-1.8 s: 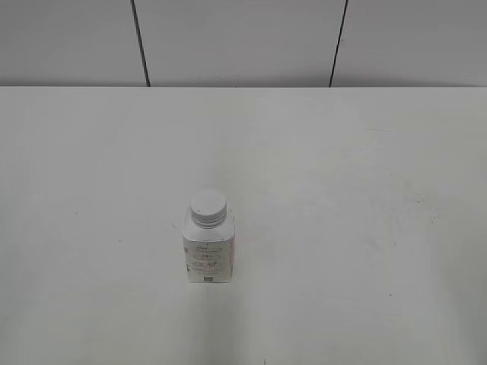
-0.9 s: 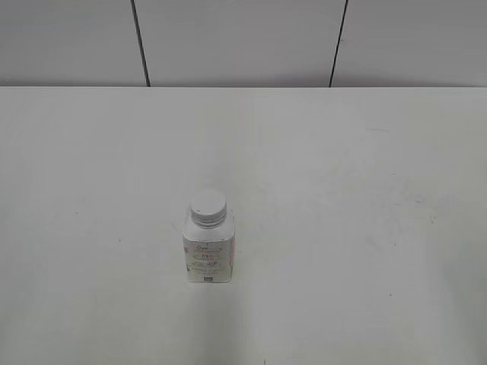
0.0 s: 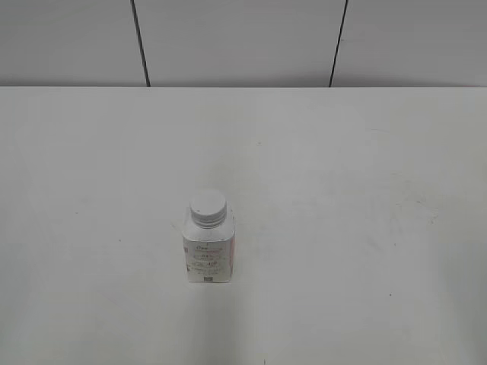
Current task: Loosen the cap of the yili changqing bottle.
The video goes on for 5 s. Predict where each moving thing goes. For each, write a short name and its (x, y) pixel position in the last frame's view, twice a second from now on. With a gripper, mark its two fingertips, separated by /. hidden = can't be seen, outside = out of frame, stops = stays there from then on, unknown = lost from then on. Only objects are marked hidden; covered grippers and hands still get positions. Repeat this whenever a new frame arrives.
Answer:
robot's left gripper: outside outside outside outside outside outside/(35, 102) (101, 160)/(118, 180) (137, 211)/(145, 239) (167, 212)/(171, 246) (182, 212)/(186, 250) (205, 221)/(206, 258)

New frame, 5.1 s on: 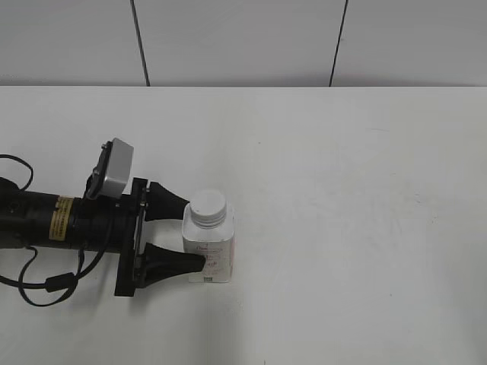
robot's left gripper: (205, 222)/(206, 258) (205, 230)/(205, 255) stops
robot's right gripper: outside outside outside outside outside outside outside (473, 152)/outside (364, 142)/(410, 143) (262, 151)/(305, 148) (185, 182)/(231, 173)

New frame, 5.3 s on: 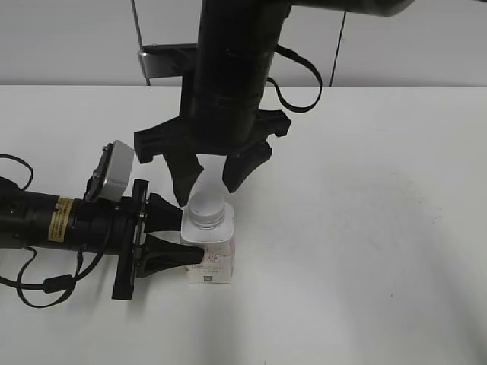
white bottle cap: (208, 205) (208, 205) (208, 205) (208, 206) (208, 206) (207, 205) (205, 189) (204, 178) (204, 168) (212, 153) (258, 122)
robot's right gripper: (181, 199)/(225, 188) (189, 207)/(230, 193) (187, 217)/(227, 202) (190, 216)/(221, 203) (206, 223)/(205, 196) (213, 220)/(199, 195) (209, 207)/(197, 181) (203, 180)/(199, 151) (185, 172)/(215, 157) (184, 165)/(221, 161) (233, 129)/(266, 127)

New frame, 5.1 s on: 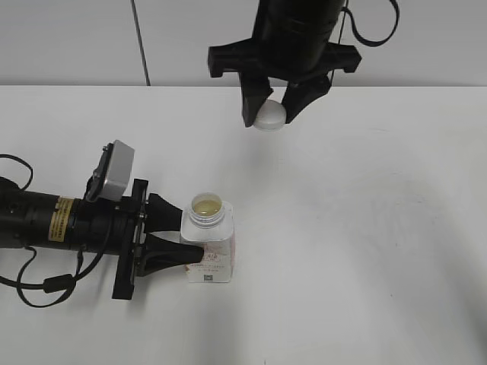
white bottle cap: (269, 115) (340, 149) (376, 189) (363, 223) (358, 230) (355, 234) stops
robot's left gripper: (205, 233)/(205, 254) (205, 234)/(204, 256) (205, 234)/(204, 255) (205, 234)/(205, 255) (205, 233)/(205, 255) (204, 232)/(203, 266) (174, 232)/(170, 267) (149, 213)/(148, 247) (83, 155)/(105, 175) outside/(30, 146) outside
robot's right gripper: (251, 123)/(283, 120) (346, 153)/(377, 149) (362, 196)/(391, 192) (347, 231)/(374, 228) (339, 232)/(375, 227) (339, 236)/(380, 230) (339, 234)/(380, 229) (333, 195)/(374, 189) (331, 160)/(372, 153) (335, 151)/(376, 142) (352, 95)/(395, 82)

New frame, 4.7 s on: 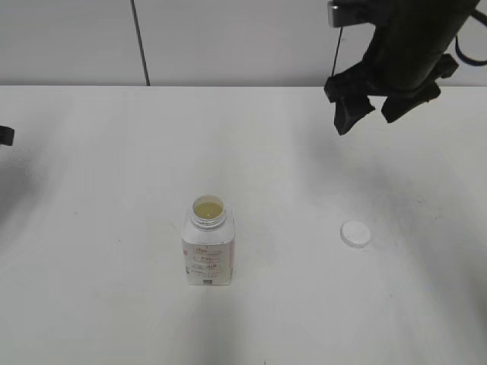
robot's right gripper: (343, 131)/(384, 120) (361, 66)/(405, 54) (413, 53)/(456, 45) (446, 69)/outside outside outside outside outside outside stops

